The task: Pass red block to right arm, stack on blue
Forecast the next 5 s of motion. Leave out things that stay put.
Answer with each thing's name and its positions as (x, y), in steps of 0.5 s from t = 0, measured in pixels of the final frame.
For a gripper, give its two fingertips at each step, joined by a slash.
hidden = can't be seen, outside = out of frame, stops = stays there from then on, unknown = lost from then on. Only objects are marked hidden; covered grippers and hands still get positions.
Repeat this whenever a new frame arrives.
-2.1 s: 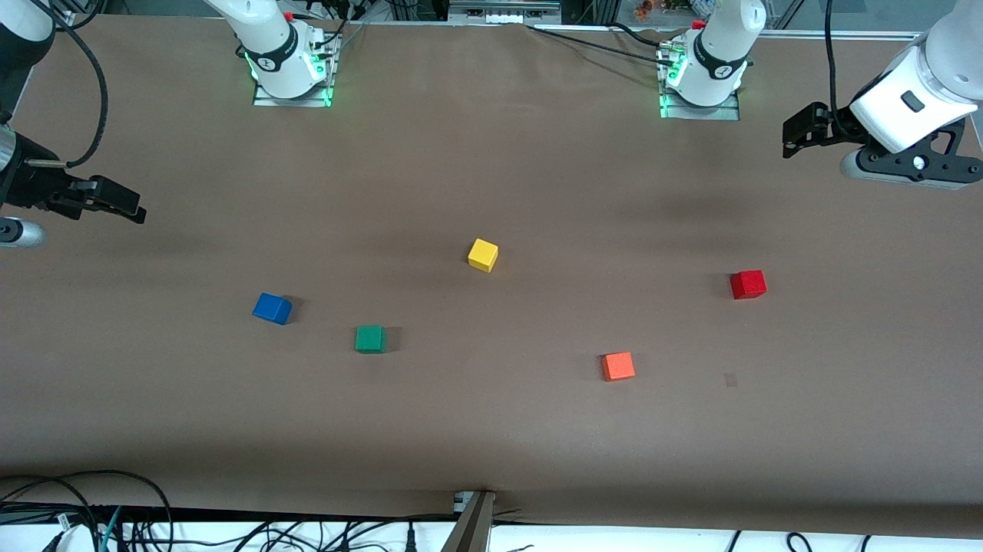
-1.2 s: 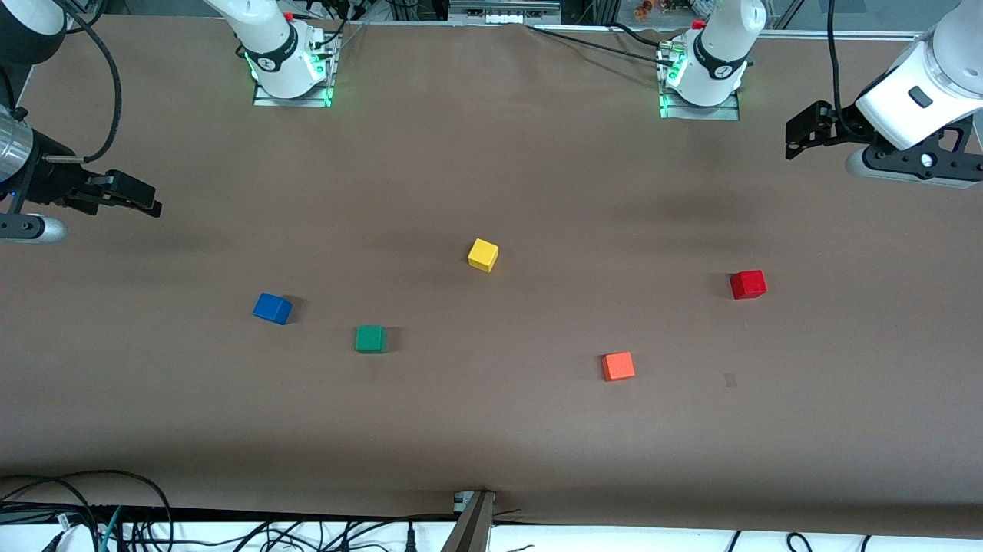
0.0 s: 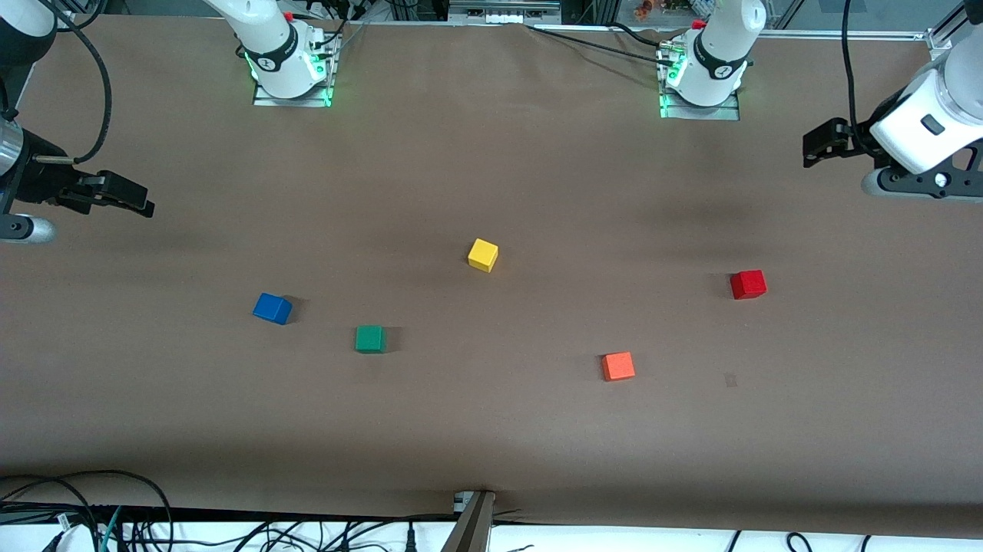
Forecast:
robot's left gripper: (808, 160)/(873, 164) (817, 167)/(882, 169) (819, 175)/(883, 177) (829, 197)/(892, 196) (831, 210)/(893, 208) (819, 224)/(877, 222) (795, 266)/(846, 264) (763, 283)/(807, 281) (749, 282)/(789, 281) (741, 286)/(781, 286) (739, 286)/(770, 286)

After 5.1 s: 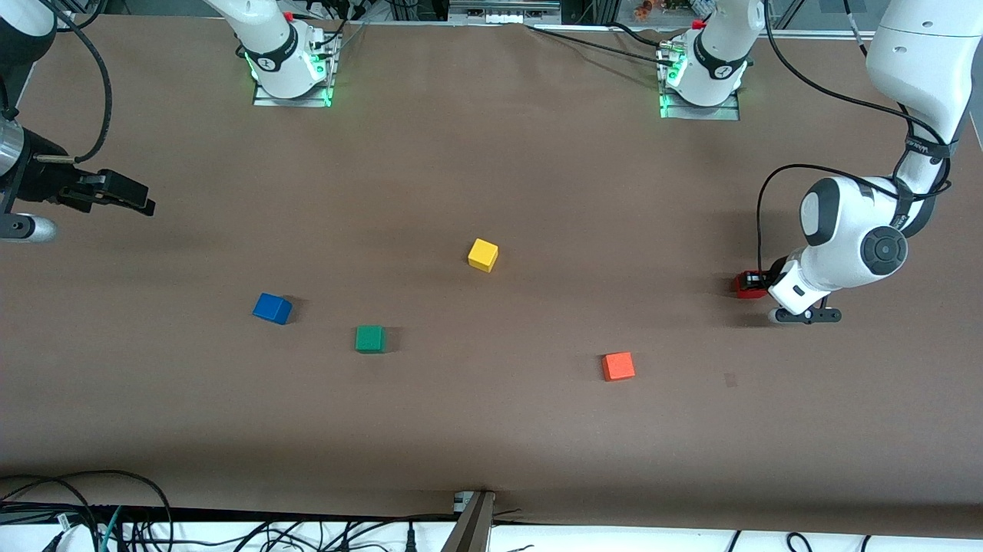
red block: (748, 284) (774, 288) (799, 292) (803, 285) (730, 276) (613, 253) (488, 225) (431, 202) (419, 202) stops
robot's left gripper: (742, 286)/(765, 286) (747, 288)/(770, 292) (789, 287)/(815, 300) (799, 274)/(824, 295) (725, 264)/(742, 289) (604, 233)/(610, 263) (488, 214)/(489, 247) (431, 183)/(430, 218) (422, 184)/(421, 219) stops
robot's right gripper: (93, 207)/(150, 210) (93, 207)/(150, 210) (96, 207)/(153, 209) (115, 203)/(165, 204) (177, 197)/(216, 194) (245, 195)/(265, 189) (314, 241)/(315, 248) (382, 236)/(379, 246) (394, 203)/(391, 206) (423, 199)/(420, 206) (430, 204)/(427, 210)

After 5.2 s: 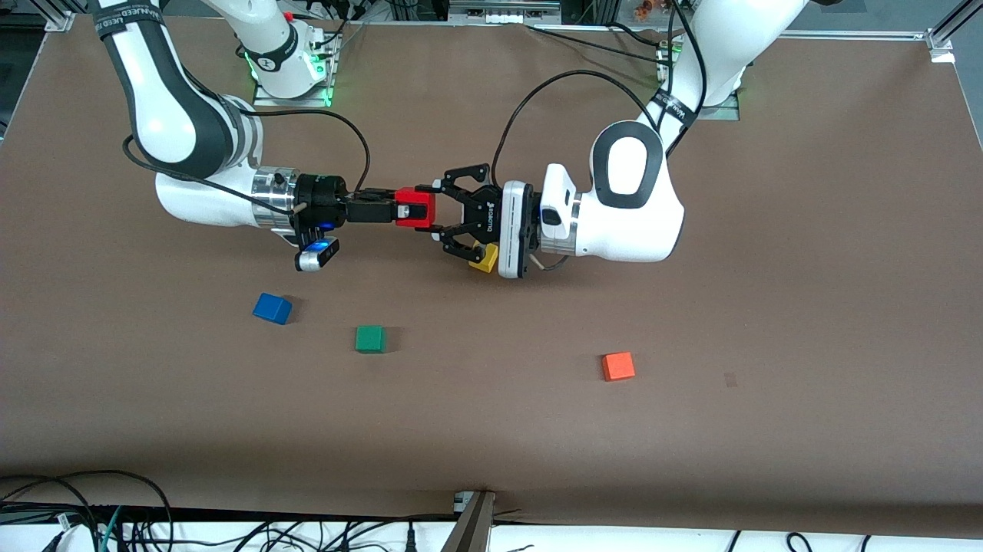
red block: (415, 207) (381, 224) (333, 247) (286, 269) (260, 305) (251, 312) (256, 307) stops
robot's left gripper: (417, 190)/(417, 224) (455, 208)/(459, 268) (591, 258)/(604, 315) (712, 247)/(737, 299) (804, 225)/(845, 265) (856, 193)/(913, 216) (856, 171)/(917, 177) (859, 185)/(921, 185) (862, 189)/(925, 189) stops
robot's right gripper: (430, 204)/(427, 210) (424, 206)/(423, 210) (375, 223)/(387, 222) (289, 263)/(311, 260) (240, 327)/(266, 321) (242, 320)/(268, 314) (245, 311)/(270, 304) (249, 312)/(274, 305) (237, 316)/(279, 304) (184, 286)/(234, 273) (59, 257)/(124, 250)

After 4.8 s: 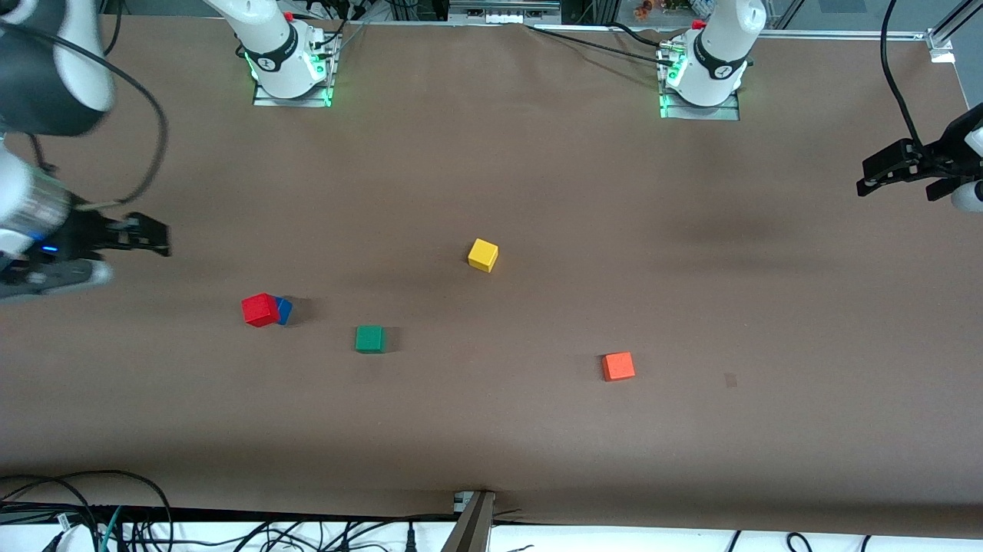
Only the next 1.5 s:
robot's right gripper: (102, 262)/(163, 251) (53, 242)/(118, 236) (64, 210)/(126, 213) (70, 198)/(130, 200)

